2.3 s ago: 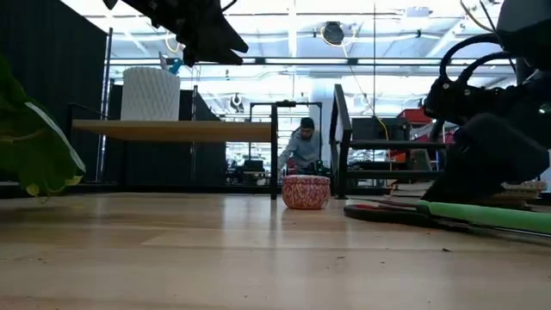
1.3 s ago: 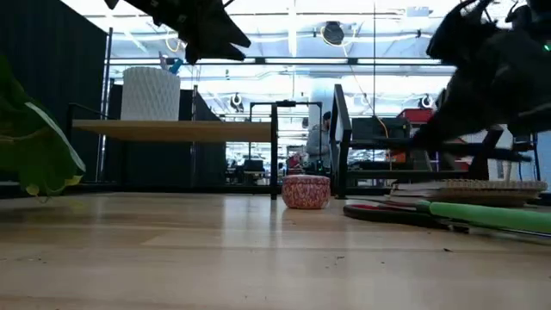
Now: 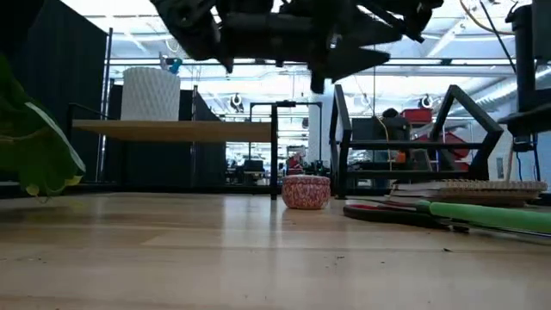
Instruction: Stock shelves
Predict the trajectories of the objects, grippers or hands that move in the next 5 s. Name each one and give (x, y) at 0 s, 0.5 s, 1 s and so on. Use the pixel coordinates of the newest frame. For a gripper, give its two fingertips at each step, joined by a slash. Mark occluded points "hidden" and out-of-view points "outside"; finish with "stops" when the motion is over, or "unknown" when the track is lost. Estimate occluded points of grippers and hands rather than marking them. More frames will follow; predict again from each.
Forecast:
black pen: (381, 15) (377, 24) (365, 37) (309, 30) (218, 2) (163, 11) (150, 29) (151, 45) (152, 52) (152, 53) (152, 58)
left gripper: (402, 36)/(390, 57) (406, 30)/(398, 46) (395, 41)/(391, 50) (333, 37)/(329, 43) (230, 10)/(226, 14) (174, 27)/(167, 29) (161, 45)/(153, 46) (163, 57)/(154, 57) (164, 62)/(155, 62) stops
right gripper: (359, 10)/(362, 2) (363, 11)/(366, 1) (381, 6)/(385, 0) (408, 0)/(412, 0) (399, 20)/(405, 12) (373, 51)/(381, 31) (366, 50)/(372, 28) stops

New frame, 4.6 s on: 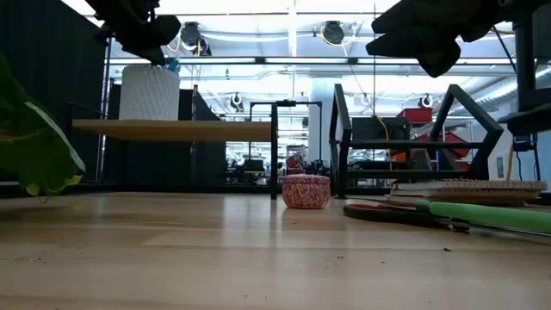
black pen: (152, 53) (152, 59) (152, 65) (153, 68) stops
left gripper: (165, 63)/(156, 63) (167, 62)/(157, 63) (170, 61)/(157, 64) (174, 48)/(162, 52) (181, 28)/(169, 32) (177, 31)/(167, 32) (185, 30)/(177, 31) (206, 17)/(200, 19) (227, 4)/(223, 8) (284, 78)/(276, 87) (344, 144)/(334, 158)
right gripper: (365, 48)/(371, 26) (365, 49)/(371, 27) (366, 50)/(372, 27) (367, 52)/(373, 30) (369, 55)/(375, 33) (372, 64)/(379, 45) (387, 80)/(395, 66) (407, 97)/(417, 89) (428, 115)/(439, 112) (444, 164)/(456, 164) (456, 203)/(469, 205)

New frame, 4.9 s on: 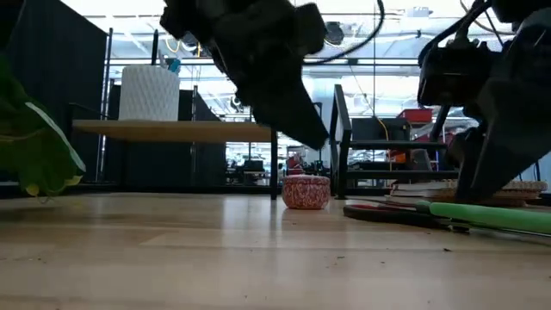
green-handled scissors: (469, 214) (484, 213) (498, 211) (496, 198) (489, 138) (478, 83) (464, 52) (463, 37) (456, 21) (453, 32) (436, 17)
red and black scissors: (422, 218) (422, 218) (411, 219) (402, 221) (370, 233) stops
left gripper: (329, 136)/(319, 150) (405, 178)/(397, 190) (470, 213)/(465, 222) (463, 188)/(456, 201) (429, 94)/(416, 113) (411, 78)/(403, 90) (397, 73)/(396, 93) (399, 68)/(397, 81) (402, 63)/(399, 72) (404, 66)/(399, 74) (398, 46)/(393, 54)
right gripper: (456, 203)/(469, 205) (453, 203)/(467, 206) (450, 203)/(464, 207) (456, 198)/(468, 202) (468, 158)/(479, 162) (431, 107)/(440, 108) (405, 65)/(408, 52) (395, 59)/(394, 45) (389, 39)/(387, 28) (413, 12)/(418, 5) outside

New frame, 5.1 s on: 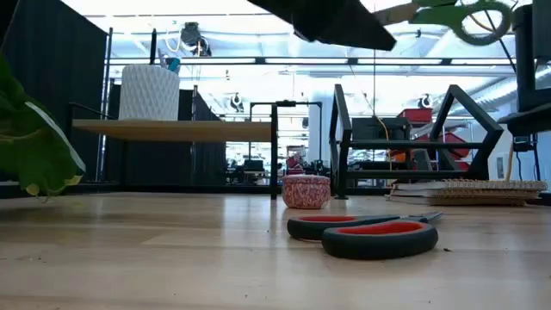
green-handled scissors: (432, 12) (366, 1) hidden hidden hidden hidden hidden hidden hidden (308, 5) (313, 14)
left gripper: (396, 40)/(391, 49) (341, 19)/(337, 26) outside outside outside outside outside outside (312, 7)/(307, 22) (306, 20)/(299, 37) (322, 0)/(316, 12)
right gripper: outside outside (422, 0)/(430, 0) (392, 0)/(401, 0) outside outside outside outside (336, 0)/(340, 0) (331, 0)/(334, 0) (331, 0)/(334, 0)

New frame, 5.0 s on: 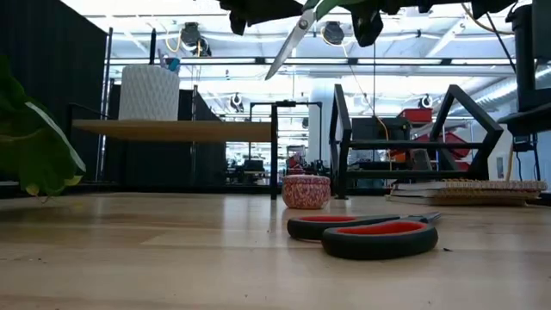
green-handled scissors: (313, 14) (313, 14) (313, 18) (302, 14) (284, 2) (196, 0) (151, 0) (145, 10) (149, 52) (153, 69) (146, 72)
left gripper: (322, 0)/(316, 12) (343, 0)/(337, 6) (352, 0)/(348, 3) (333, 0)/(329, 2) (301, 0)/(296, 0) outside outside (155, 0)/(150, 5) (157, 33)/(152, 36) (165, 52)/(158, 55) (158, 34)/(141, 37)
right gripper: (331, 0)/(334, 0) (331, 1)/(334, 0) (333, 2)/(335, 0) (346, 9)/(349, 6) (368, 21)/(371, 17) (356, 65)/(362, 46) (325, 85)/(325, 66) (319, 82)/(318, 59) (319, 83)/(317, 59) stops

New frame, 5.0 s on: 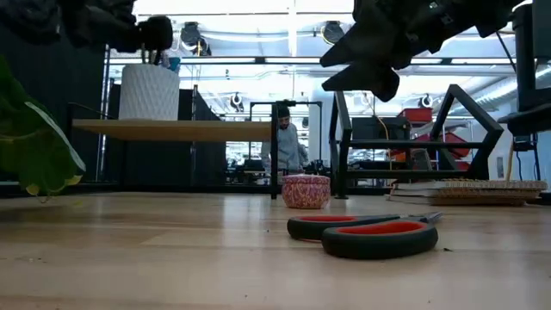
red and black scissors: (370, 233) (370, 233) (370, 233) (370, 233) (370, 233) (370, 233) (366, 231) (358, 228) (353, 226) (357, 228) (358, 235)
left gripper: (158, 34)/(141, 37) outside outside outside outside (269, 3)/(266, 20) (262, 45)/(264, 55) (251, 116)/(260, 115) (243, 172)/(257, 162) (243, 173)/(256, 162) (240, 177)/(251, 167)
right gripper: (322, 86)/(319, 62) (353, 87)/(368, 63) (383, 88)/(417, 64) (393, 132)/(436, 116) (397, 170)/(441, 159) (408, 172)/(461, 164) (414, 182)/(474, 179) (415, 202)/(480, 208) (416, 218)/(485, 231) (418, 215)/(487, 227) (413, 200)/(483, 210)

